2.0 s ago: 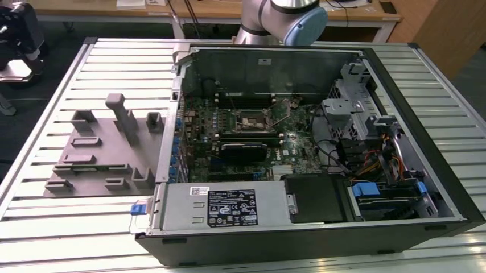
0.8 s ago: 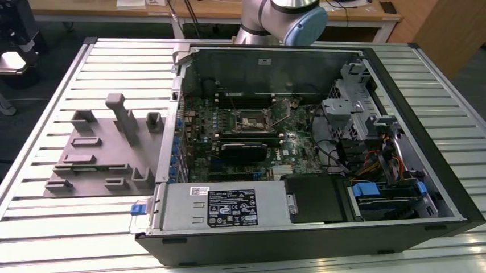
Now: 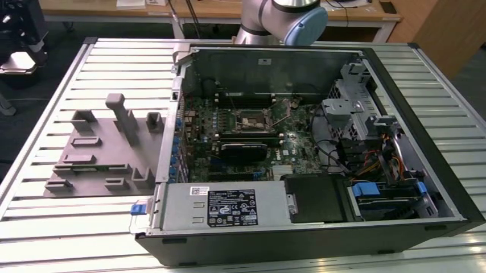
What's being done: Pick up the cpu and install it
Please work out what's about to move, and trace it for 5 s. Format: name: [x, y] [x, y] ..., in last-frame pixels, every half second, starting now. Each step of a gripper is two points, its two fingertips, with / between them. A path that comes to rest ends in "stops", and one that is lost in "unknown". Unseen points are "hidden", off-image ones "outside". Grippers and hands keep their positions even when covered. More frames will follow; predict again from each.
silver square CPU: [18, 62] [28, 62] [38, 62] [47, 62] [58, 62] [71, 62] [81, 62] [90, 62] [99, 62] [108, 62] [117, 62]
gripper: [44, 63]/[14, 63] [52, 63]/[22, 63] [61, 63]/[31, 63] [71, 63]/[42, 63] [82, 63]/[52, 63] [91, 63]/[62, 63] [101, 63]/[72, 63] [110, 63]/[81, 63] [119, 63]/[90, 63] [128, 63]/[99, 63] [137, 63]/[108, 63]

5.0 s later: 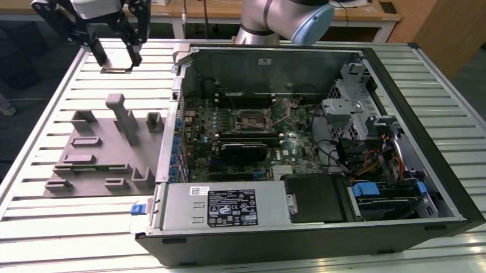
silver square CPU: [117, 62] [126, 62] [140, 62] [156, 62] [166, 62] [176, 62] [186, 62] [195, 62] [203, 62] [210, 63] [218, 63]
gripper: [137, 63]/[108, 63] [146, 63]/[117, 63] [155, 63]/[127, 63] [175, 63]/[146, 63] [185, 63]/[157, 63] [195, 63]/[167, 63] [204, 63]/[176, 63] [212, 63]/[184, 63] [219, 63]/[191, 63] [226, 63]/[198, 63] [234, 64]/[207, 63]

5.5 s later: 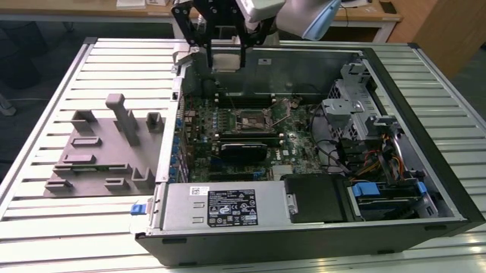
silver square CPU: [226, 63] [227, 67] [229, 71] [230, 74] [232, 79] [234, 83] [236, 87] [240, 90] [244, 93] stops
gripper: [240, 64]/[213, 64] [242, 67]/[215, 67] [243, 72]/[217, 72] [244, 76]/[218, 76] [246, 80]/[220, 80] [247, 84]/[222, 84] [249, 88]/[225, 88] [252, 91]/[228, 91] [256, 94]/[232, 94] [260, 95]/[236, 95] [261, 96]/[238, 96]

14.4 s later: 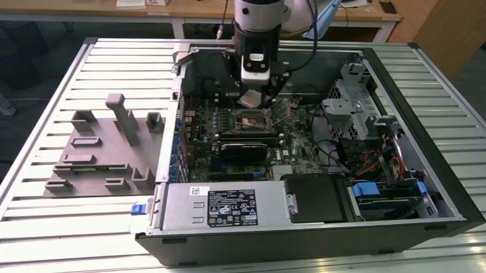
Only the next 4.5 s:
gripper: [263, 104]/[245, 96] [263, 105]/[246, 96] [262, 107]/[247, 96] [262, 108]/[248, 97] [261, 109]/[249, 97] [260, 111]/[249, 98] [260, 112]/[250, 99] [259, 113]/[251, 99] stops

